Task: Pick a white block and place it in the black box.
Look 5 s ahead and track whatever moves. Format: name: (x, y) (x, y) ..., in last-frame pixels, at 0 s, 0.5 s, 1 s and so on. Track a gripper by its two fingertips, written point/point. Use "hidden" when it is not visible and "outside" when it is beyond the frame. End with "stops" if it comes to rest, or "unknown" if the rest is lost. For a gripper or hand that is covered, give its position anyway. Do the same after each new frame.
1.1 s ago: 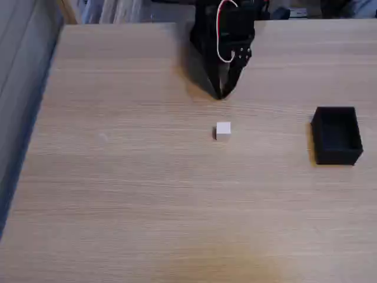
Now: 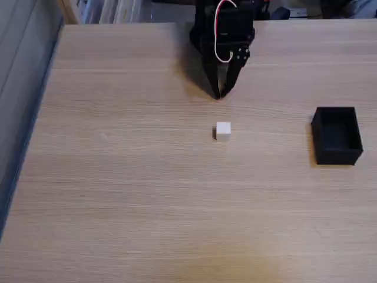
white block: (223, 131) (223, 131) (223, 131) (223, 131) (223, 131) (223, 131) (223, 131) (223, 131) (223, 131) (221, 131) (232, 118)
gripper: (221, 97)/(221, 97) (220, 97)/(220, 97) (220, 97)/(220, 97) (220, 97)/(220, 97) (220, 97)/(221, 97) (221, 96)/(225, 96) (224, 97)/(237, 96) (220, 117)/(241, 118) (211, 128)/(232, 129) (210, 136)/(231, 138) (215, 132)/(225, 133)

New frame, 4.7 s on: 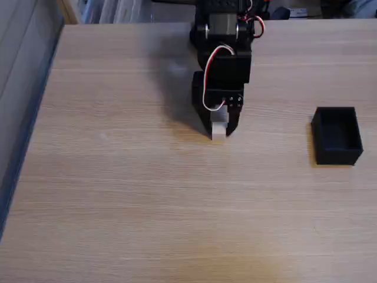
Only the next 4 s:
white block: (219, 131) (240, 109) (266, 98) (300, 103) (334, 107) (345, 121) (331, 138) stops
gripper: (213, 136)/(224, 137) (227, 121)/(237, 122) (267, 89)/(278, 88) (317, 85)/(328, 83) (341, 113)/(353, 111) (343, 122)/(366, 119) (310, 108)/(310, 108) (258, 92)/(258, 92) (230, 104)/(230, 104)

